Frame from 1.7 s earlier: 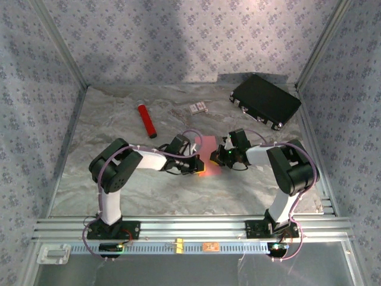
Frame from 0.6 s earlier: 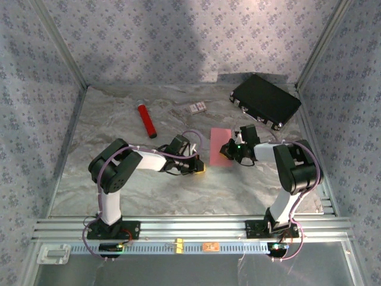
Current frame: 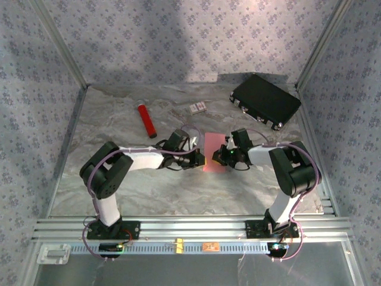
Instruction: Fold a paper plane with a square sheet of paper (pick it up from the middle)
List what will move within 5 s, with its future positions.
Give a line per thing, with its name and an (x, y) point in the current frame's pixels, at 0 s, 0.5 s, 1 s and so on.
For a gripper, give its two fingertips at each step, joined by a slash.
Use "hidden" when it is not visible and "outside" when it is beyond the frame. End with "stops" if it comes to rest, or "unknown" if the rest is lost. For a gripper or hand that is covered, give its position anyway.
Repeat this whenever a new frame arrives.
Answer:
robot's right gripper: (212, 159)/(212, 159) (212, 160)/(212, 160) (214, 158)/(214, 158) (216, 157)/(217, 157) (225, 150)/(225, 150) (222, 155)/(223, 156) (218, 163)/(220, 165) (218, 168)/(223, 171) (214, 164)/(221, 169) (216, 165)/(223, 169) (216, 167)/(222, 172)

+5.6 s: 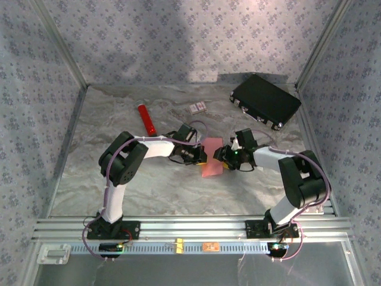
pink paper sheet: (213, 157) (213, 157) (213, 157) (213, 157) (218, 154) (218, 153) (216, 153) (213, 153) (208, 155) (203, 156) (202, 157)
robot's left gripper: (207, 163)/(207, 163) (207, 163)/(207, 163) (207, 163)/(207, 163) (202, 163)/(204, 162) (189, 155)/(194, 154) (174, 149)/(180, 147) (152, 148)/(158, 144) (146, 148)/(152, 143) (164, 153)/(171, 149) (182, 156)/(188, 152) (186, 158)/(192, 153)
robot's right gripper: (214, 158)/(220, 163) (215, 155)/(220, 159) (218, 156)/(220, 157) (220, 156)/(220, 156) (223, 149)/(223, 149) (228, 143)/(228, 143) (222, 143)/(223, 143) (196, 152)/(199, 151) (214, 148)/(218, 149) (213, 153)/(214, 153) (210, 157)/(211, 158)

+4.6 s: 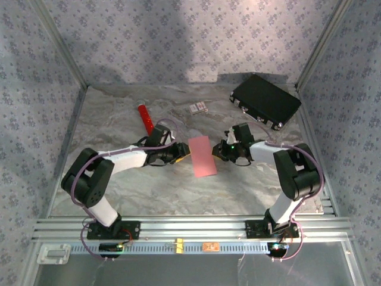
robot's left gripper: (184, 157)/(190, 153) (186, 158)/(192, 154) (190, 158)/(195, 154) (192, 160)/(197, 156) (191, 159)/(197, 155) (191, 160)/(197, 156) (193, 159)/(198, 155) (193, 158)/(198, 153) (193, 154)/(198, 149) (192, 156)/(197, 152) (194, 156)/(196, 154)

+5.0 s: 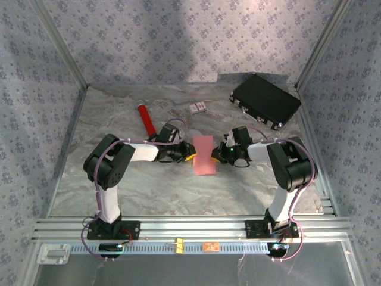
pink paper sheet: (204, 155) (204, 156) (204, 156) (202, 157) (197, 156) (196, 155) stops
robot's left gripper: (194, 156)/(196, 154) (194, 156)/(195, 155) (194, 157)/(194, 157) (193, 156)/(193, 156) (187, 156)/(187, 156) (187, 155)/(187, 155) (186, 155)/(186, 155) (187, 155)/(187, 155) (187, 155)/(187, 155) (181, 156)/(187, 150) (178, 152)/(183, 148)
robot's right gripper: (211, 157)/(211, 157) (211, 157)/(212, 158) (211, 157)/(212, 158) (211, 156)/(215, 159) (196, 164)/(205, 160) (190, 176)/(197, 166) (191, 175)/(197, 165) (193, 174)/(196, 168) (195, 170)/(196, 170) (197, 171)/(197, 171) (193, 173)/(193, 173)

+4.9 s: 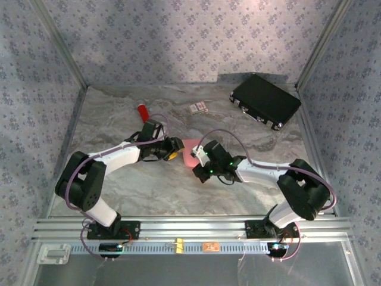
pink paper sheet: (193, 153) (193, 157) (192, 161) stops
robot's left gripper: (177, 153)/(184, 148) (185, 147)/(186, 146) (191, 153)/(191, 153) stops

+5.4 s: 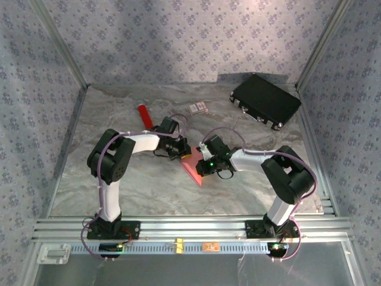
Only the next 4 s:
robot's left gripper: (191, 155)/(191, 155) (186, 149)/(189, 147) (191, 162)/(191, 162) (192, 166)/(192, 166) (192, 167)/(192, 167) stops
robot's right gripper: (198, 171)/(198, 171) (198, 171)/(198, 171) (198, 170)/(199, 170) (199, 170)/(199, 170) (199, 170)/(199, 170) (198, 170)/(200, 169) (200, 162)/(203, 162) (194, 178)/(194, 178) (192, 178)/(192, 178)

